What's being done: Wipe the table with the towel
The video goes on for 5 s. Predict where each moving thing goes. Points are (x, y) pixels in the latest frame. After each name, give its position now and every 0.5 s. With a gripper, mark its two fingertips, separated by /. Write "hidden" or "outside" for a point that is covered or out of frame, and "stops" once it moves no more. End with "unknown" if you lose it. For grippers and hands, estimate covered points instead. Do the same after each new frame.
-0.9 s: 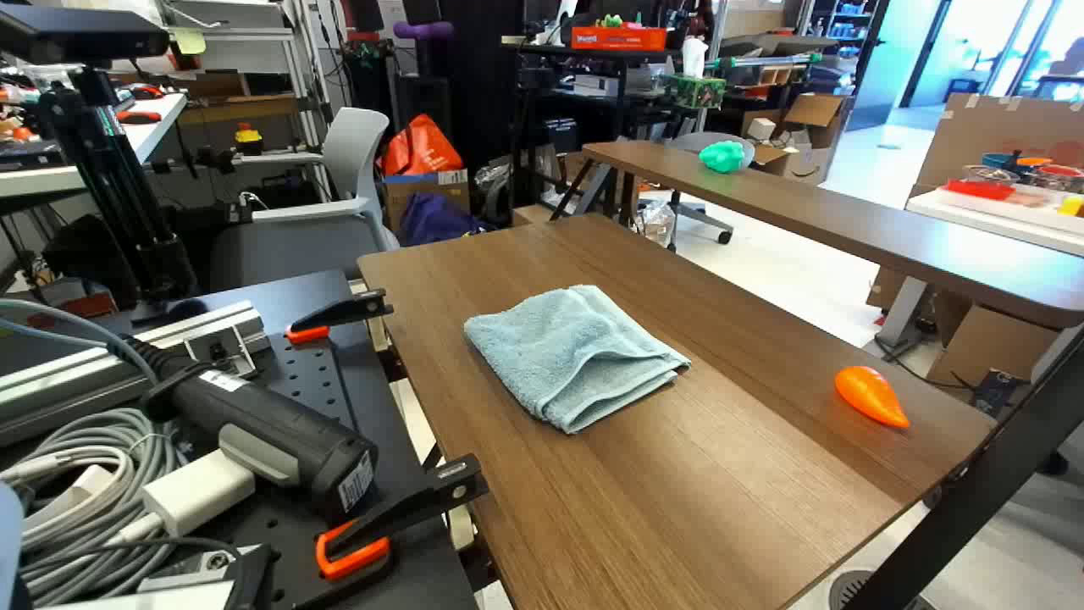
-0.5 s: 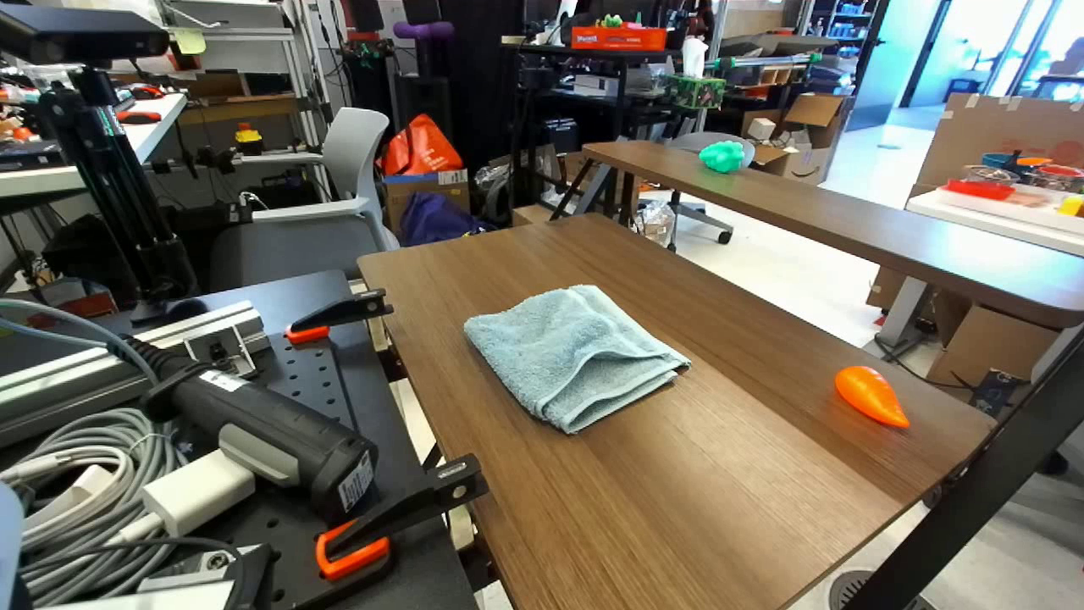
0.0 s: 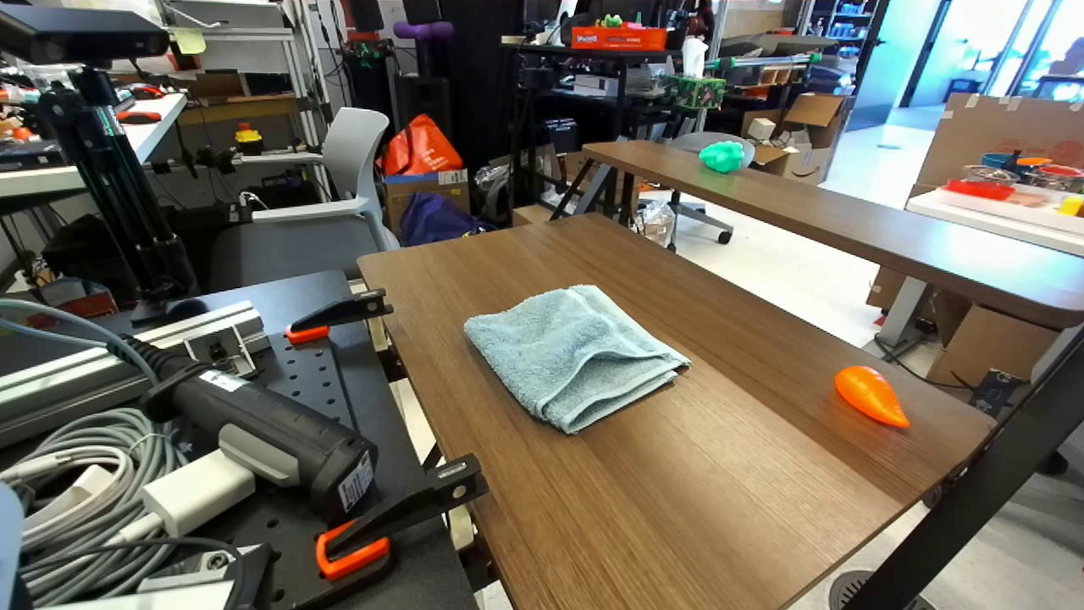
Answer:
gripper: (425, 20)/(375, 28) (425, 20)/(375, 28) (425, 20)/(375, 28) (425, 20)/(375, 28) (425, 20)/(375, 28) (425, 20)/(375, 28) (459, 9)/(421, 4) (564, 165)/(543, 125) (602, 253)/(584, 200) (542, 272)/(529, 224) (526, 317)/(522, 270)

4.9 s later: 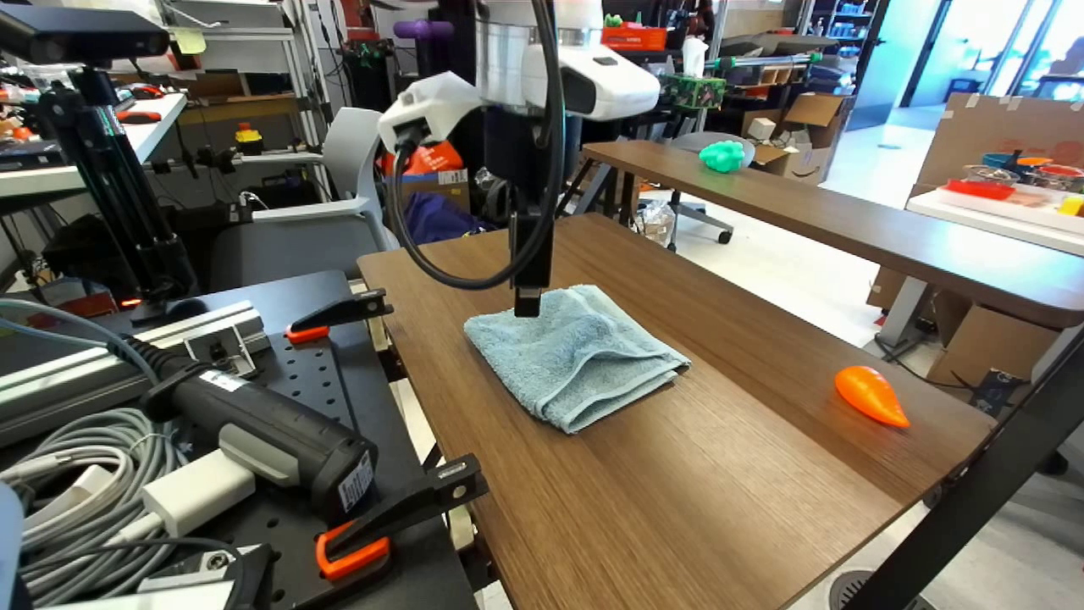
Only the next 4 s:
light blue folded towel: (572, 354) (572, 354) (580, 356) (588, 358) (596, 359) (658, 347) (617, 313) (550, 274) (510, 251)
gripper: (525, 312)/(520, 266) (536, 355)/(534, 306) (533, 356)/(538, 305) (554, 398)/(565, 343) (560, 400)/(570, 344) (613, 385)/(621, 335) (647, 355)/(656, 312) (553, 293)/(555, 259) (472, 292)/(465, 262)

